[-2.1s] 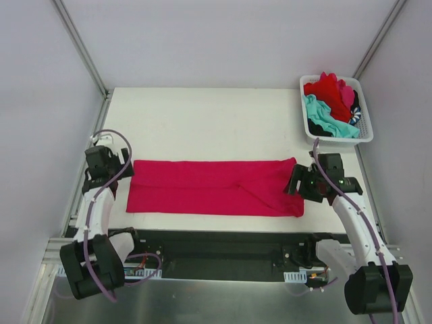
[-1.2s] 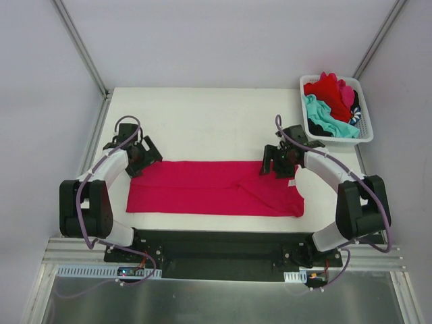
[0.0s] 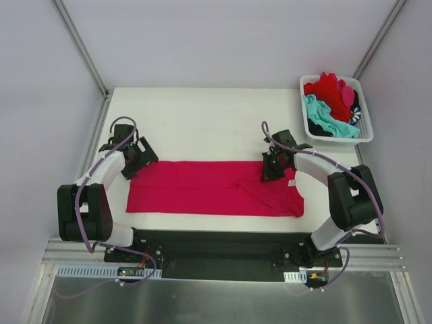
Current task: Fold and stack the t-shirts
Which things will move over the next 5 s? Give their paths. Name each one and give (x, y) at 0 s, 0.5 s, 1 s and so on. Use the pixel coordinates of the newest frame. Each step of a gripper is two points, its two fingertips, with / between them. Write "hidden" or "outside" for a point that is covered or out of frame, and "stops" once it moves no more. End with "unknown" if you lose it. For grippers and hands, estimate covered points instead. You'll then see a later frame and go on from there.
robot's left gripper: (137, 174)/(156, 162) (136, 175)/(155, 163) (136, 173)/(155, 161) (137, 175)/(156, 163) (136, 173)/(155, 162) (136, 173)/(155, 162) (148, 164)/(167, 155) (158, 163)/(177, 154) (157, 166)/(175, 156) (155, 167)/(172, 155) (154, 167)/(170, 154)
robot's right gripper: (261, 181)/(261, 181) (246, 205)/(254, 203) (244, 186)/(262, 181) (241, 189)/(258, 186) (239, 199)/(256, 195) (237, 217)/(255, 212) (253, 158)/(276, 161) (288, 167)/(303, 173) (287, 165)/(291, 166) (292, 174)/(296, 176) (288, 173)/(298, 177)

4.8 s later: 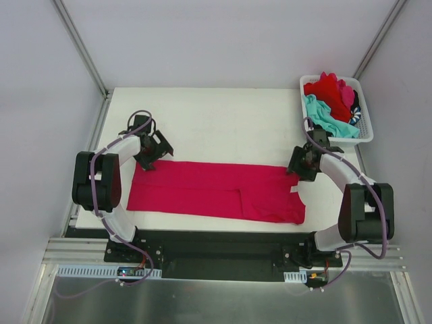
crimson t-shirt: (217, 190) (217, 190) (217, 190) (217, 190) (217, 190) (216, 190) (215, 189) (214, 189) (209, 181) (203, 171) (203, 169)
robot's left gripper: (155, 167)/(171, 155) (154, 167)/(170, 154) (153, 167)/(169, 154) (153, 167)/(169, 154) (153, 167)/(169, 154) (151, 167)/(167, 154) (147, 126)/(169, 121) (161, 180)/(180, 170) (161, 179)/(178, 166) (171, 196)/(186, 180) (168, 165)/(192, 160)
robot's right gripper: (288, 174)/(300, 179) (294, 175)/(300, 178) (300, 177)/(308, 181) (294, 161)/(299, 164) (293, 172)/(297, 174) (296, 169)/(303, 172) (268, 164)/(286, 177) (260, 182)/(277, 197) (252, 164)/(269, 175) (236, 120)/(253, 129) (229, 106)/(246, 114)

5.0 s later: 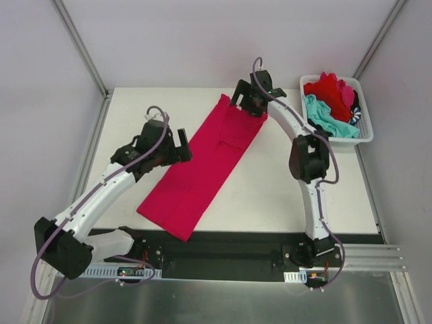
crimson t-shirt: (203, 169) (203, 169) (203, 169) (208, 169) (211, 168) (214, 166) stops
robot's left gripper: (168, 160)/(191, 156) (170, 181)/(192, 183) (175, 194)/(197, 196) (189, 200)/(211, 201) (201, 199)/(224, 198) (208, 198)/(231, 195) (209, 198)/(232, 195) (192, 146)/(214, 142) (170, 157)/(187, 148) (169, 205)/(184, 193) (171, 223)/(183, 213)
robot's right gripper: (230, 105)/(247, 113) (224, 113)/(242, 120) (225, 120)/(243, 126) (220, 112)/(236, 120) (215, 104)/(229, 113) (212, 101)/(226, 111) (212, 101)/(226, 111) (237, 71)/(251, 81) (257, 154)/(273, 160) (253, 210)/(270, 218) (242, 228)/(260, 234)

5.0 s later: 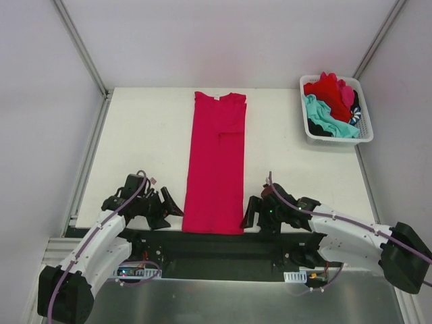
crimson t-shirt: (216, 165) (216, 165) (216, 165) (216, 165) (216, 165) (216, 165) (216, 163) (218, 154) (218, 147) (218, 143) (218, 141)
robot's left gripper: (171, 224)/(183, 214) (177, 228)/(187, 222) (178, 228)/(186, 223) (180, 227)/(187, 222) (181, 227)/(187, 224) (183, 227)/(184, 226) (184, 221)/(184, 221) (187, 201)/(188, 201) (190, 177)/(191, 177) (190, 161)/(190, 161) (192, 149)/(192, 149)
robot's right gripper: (241, 227)/(259, 233) (234, 223)/(247, 228) (234, 228)/(245, 232) (240, 233)/(249, 236) (238, 231)/(246, 234) (239, 229)/(243, 231) (241, 224)/(241, 224) (247, 210)/(247, 210) (243, 180)/(243, 180) (241, 163)/(241, 163) (241, 153)/(241, 153)

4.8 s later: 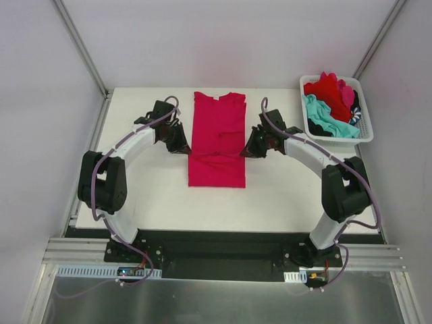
crimson t-shirt: (218, 142) (218, 139) (218, 138) (218, 137) (218, 137) (218, 137) (218, 137) (218, 137) (218, 138) (223, 154) (227, 161)
robot's left gripper: (191, 152)/(191, 152) (192, 147)/(192, 146) (194, 139)/(194, 139) (193, 139)/(193, 139) (182, 120)/(202, 114) (174, 170)/(191, 164) (182, 173)/(193, 168) (185, 174)/(194, 170) (189, 174)/(191, 173) (193, 188)/(193, 188) (193, 206)/(194, 206)
robot's right gripper: (241, 155)/(241, 155) (243, 150)/(243, 150) (243, 144)/(243, 144) (242, 140)/(242, 140) (236, 122)/(251, 130) (235, 177)/(254, 179) (235, 175)/(251, 179) (235, 172)/(248, 176) (239, 175)/(242, 176) (247, 190)/(247, 190) (260, 212)/(260, 212)

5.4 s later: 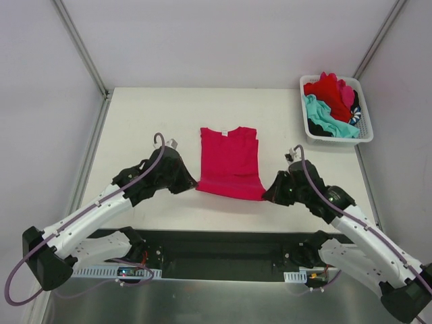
crimson t-shirt: (229, 163) (229, 156) (229, 154) (229, 151) (228, 145) (227, 140) stops
robot's left gripper: (196, 183)/(196, 183) (195, 156)/(196, 156) (197, 138)/(198, 138) (199, 131)/(200, 131) (198, 121)/(199, 121) (183, 113)/(201, 103) (186, 127)/(203, 117) (191, 125)/(206, 117) (197, 121)/(204, 117) (200, 121)/(202, 120) (203, 117)/(203, 117)
robot's right gripper: (264, 197)/(264, 197) (263, 163)/(263, 163) (258, 143)/(258, 143) (256, 136)/(256, 136) (253, 124)/(253, 124) (244, 108)/(260, 112) (247, 126)/(260, 129) (246, 121)/(257, 123) (244, 117)/(254, 119) (241, 119)/(247, 120) (246, 118)/(246, 118)

